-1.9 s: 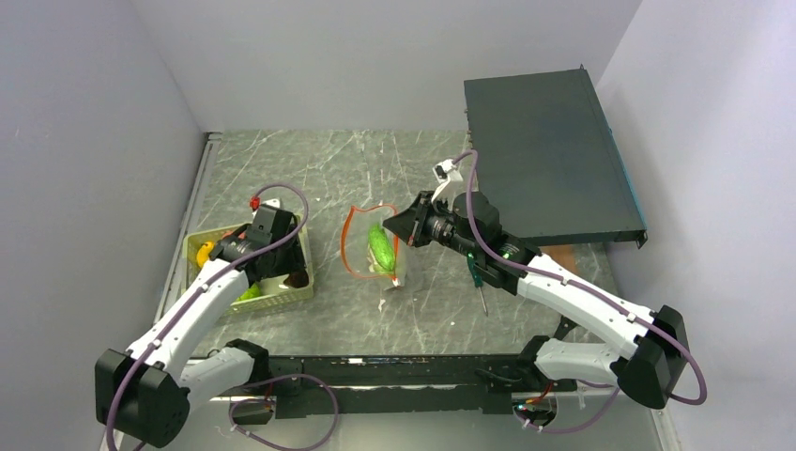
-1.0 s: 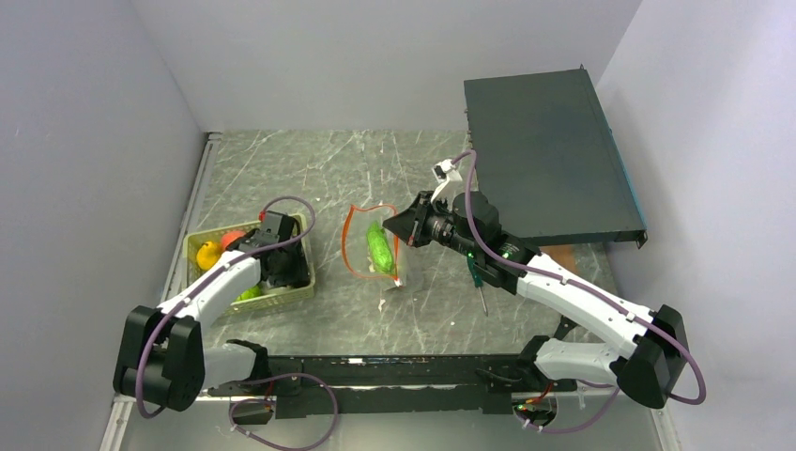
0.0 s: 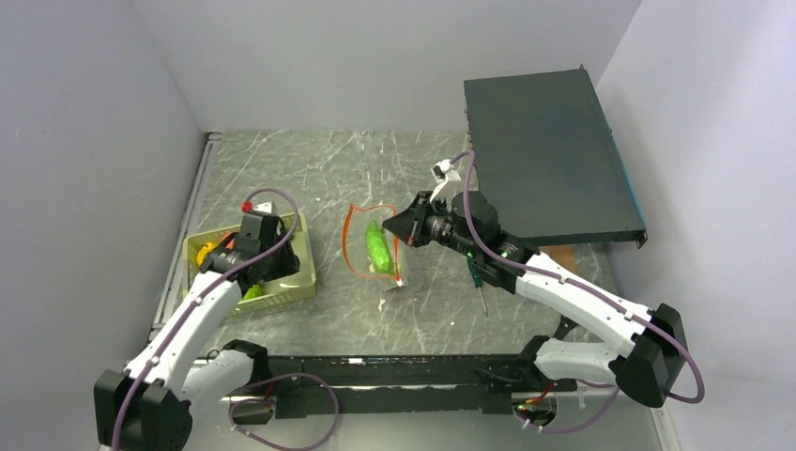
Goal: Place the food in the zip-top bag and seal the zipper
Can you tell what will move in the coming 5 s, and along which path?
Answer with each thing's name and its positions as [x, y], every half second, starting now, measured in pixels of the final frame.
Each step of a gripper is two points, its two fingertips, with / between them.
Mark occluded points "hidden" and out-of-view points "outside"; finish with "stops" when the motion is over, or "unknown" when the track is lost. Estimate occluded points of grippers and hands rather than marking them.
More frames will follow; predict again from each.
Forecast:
light green gourd: [378, 248] [377, 248] [378, 248] [378, 248] [378, 248] [378, 248] [375, 246] [373, 244] [378, 239] [369, 239] [353, 242]
small dark red fruit: [291, 264] [312, 242] [359, 248] [380, 254] [387, 257] [393, 259] [387, 265] [387, 270] [389, 271] [380, 271] [369, 272]
robot's left gripper: [281, 270]/[296, 266] [304, 248]/[316, 247] [351, 251]/[361, 252] [372, 258]/[382, 259] [381, 263]/[392, 265] [385, 265]/[396, 266] [377, 267]/[396, 270] [372, 264]/[390, 268] [380, 270]/[392, 272] [368, 263]/[389, 266] [357, 253]/[381, 258]

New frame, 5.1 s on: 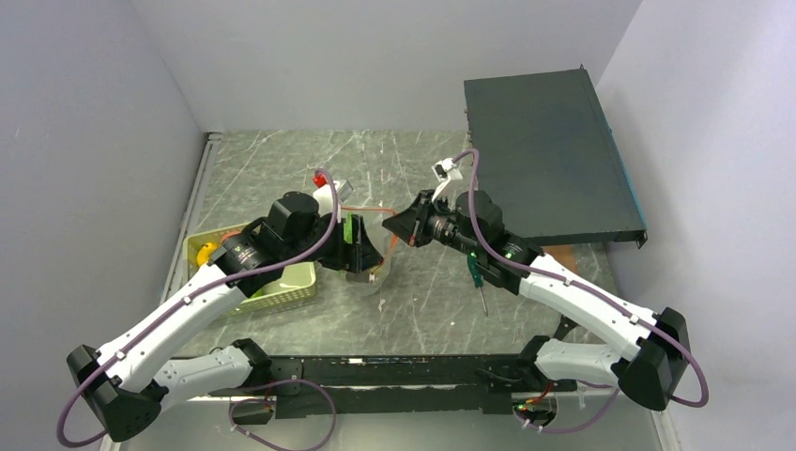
light green gourd: [352, 242] [357, 260] [361, 253] [374, 249] [372, 254] [370, 254] [369, 252] [369, 252] [368, 254] stops
small dark red fruit: [368, 272] [377, 278] [378, 273] [393, 266] [391, 271] stops
yellow pear: [209, 254] [209, 254] hidden [209, 254] hidden [209, 254] [210, 257] [210, 257] [210, 257] [209, 250] [223, 220]
white cauliflower: hidden [386, 264] [383, 256] [395, 247] [394, 252] [393, 252] [393, 252] [393, 252] [391, 252] stops
robot's left gripper: [357, 253]/[382, 258] [360, 239]/[382, 243] [318, 229]/[347, 239] [246, 256]/[287, 246] [199, 257]/[233, 233] [189, 256]/[221, 235] [201, 256]/[220, 244] [202, 256]/[220, 243] [202, 252]/[213, 244] [196, 249]/[207, 241] [211, 227]/[223, 221]

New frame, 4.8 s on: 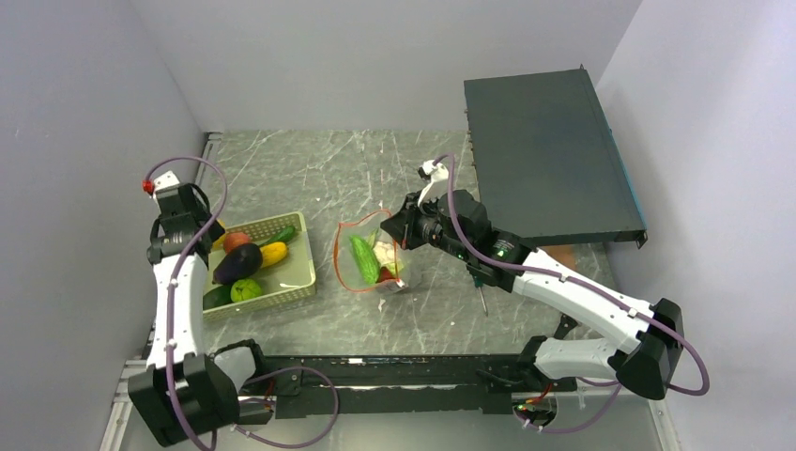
yellow pear: [214, 233] [259, 224] [315, 237] [363, 248] [374, 246] [383, 248] [379, 255] [382, 252] [382, 252] [393, 252] [378, 255]
white cauliflower: [387, 254] [387, 254] [387, 254] [388, 255] [395, 258] [400, 264] [393, 267] hidden hidden hidden [402, 265]
robot's left gripper: [200, 236]/[212, 228] [259, 211]/[271, 210] [308, 227]/[315, 230] [345, 247]/[353, 248] [361, 247]/[370, 246] [371, 242]/[382, 239] [359, 243]/[379, 241] [301, 228]/[333, 235] [247, 248]/[287, 242] [247, 263]/[279, 244] [232, 261]/[267, 247]

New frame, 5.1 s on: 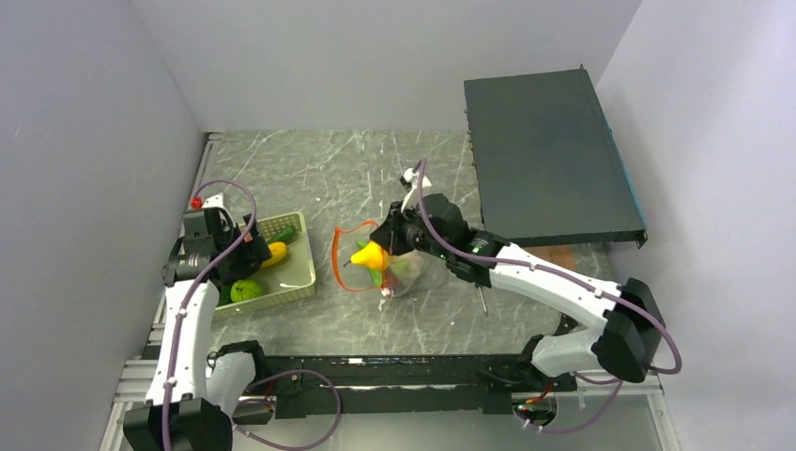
clear zip-top bag with orange zipper: [377, 258] [374, 265] [371, 252] [377, 231] stops
light green gourd: [372, 264] [371, 264] [369, 256] [372, 233] [372, 234] [371, 239] stops
yellow pear: [371, 257] [368, 279] [366, 268] [376, 247] [374, 250] [378, 256] stops
dark green avocado: [218, 297] [218, 297] [218, 297] [218, 297] [218, 297] [218, 297] [218, 297] [218, 298] [227, 301] [224, 293] [244, 257]
purple eggplant: [238, 263] [238, 263] [238, 263] [237, 263] [233, 264] [231, 264] [231, 265] [230, 268] [231, 262] [229, 266] [231, 280]
round green fruit: [246, 290] [246, 290] [246, 290] [246, 290] [246, 290] [246, 290] [246, 290] [247, 291] [269, 286] stops
white cauliflower: [402, 265] [400, 269] [396, 259] [389, 234] stops
robot's left gripper: [233, 264]/[268, 250] [233, 254]/[268, 242] [233, 252]/[267, 241] [231, 252]/[265, 240] [243, 261]/[267, 248] [211, 286]/[239, 256] [200, 307]/[214, 277] [202, 309]/[214, 281] [211, 319]/[222, 291] [208, 303]/[215, 284] [236, 259]/[246, 242]
robot's right gripper: [372, 235]/[372, 235] [365, 242]/[365, 242] [369, 225]/[369, 225] [392, 202]/[392, 202] [392, 204]/[392, 204] [393, 208]/[393, 208] [391, 206]/[391, 206] [387, 206]/[387, 206] stops

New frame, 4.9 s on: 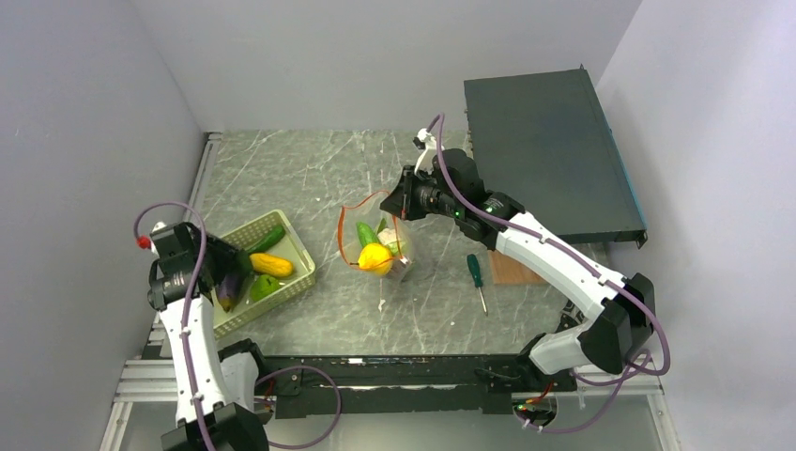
dark green avocado: [236, 262] [307, 229] [357, 231] [373, 231] [382, 237] stops
robot's left gripper: [228, 265]/[238, 248] [305, 223]/[316, 217] [356, 229]/[368, 228] [367, 227]/[381, 225] [360, 223]/[382, 221] [334, 211]/[358, 215] [236, 228]/[270, 214] [237, 276]/[271, 252] [232, 290]/[263, 265] [211, 285]/[241, 260] [209, 282]/[238, 258]

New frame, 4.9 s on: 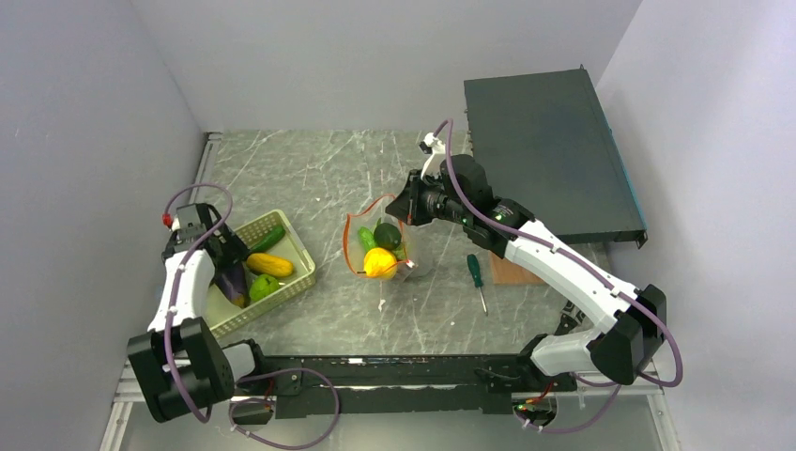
yellow pear: [381, 263] [380, 263] [379, 263] [378, 263] [376, 265] [372, 266] stops
dark green avocado: [388, 235] [387, 235] [387, 235] [386, 235] [382, 237] [378, 237] [375, 234] [372, 235] hidden hidden hidden
purple eggplant: [231, 278] [231, 279] [227, 278] [225, 264] [282, 237] [332, 216] [351, 223] [352, 227] [362, 233] stops
robot's left gripper: [209, 282]/[238, 258] [214, 287]/[241, 262] [209, 281]/[233, 260] [210, 262]/[235, 241] [295, 224]/[315, 219] [340, 203]/[354, 222] [356, 209]/[374, 233] [344, 210]/[370, 234] [335, 214]/[362, 228] [334, 254]/[347, 254] [341, 265]/[351, 264]
robot's right gripper: [388, 208]/[388, 208] [387, 208]/[387, 208] [387, 208]/[387, 208] [386, 208]/[386, 208] [384, 208]/[384, 208] [374, 209]/[374, 209] stops

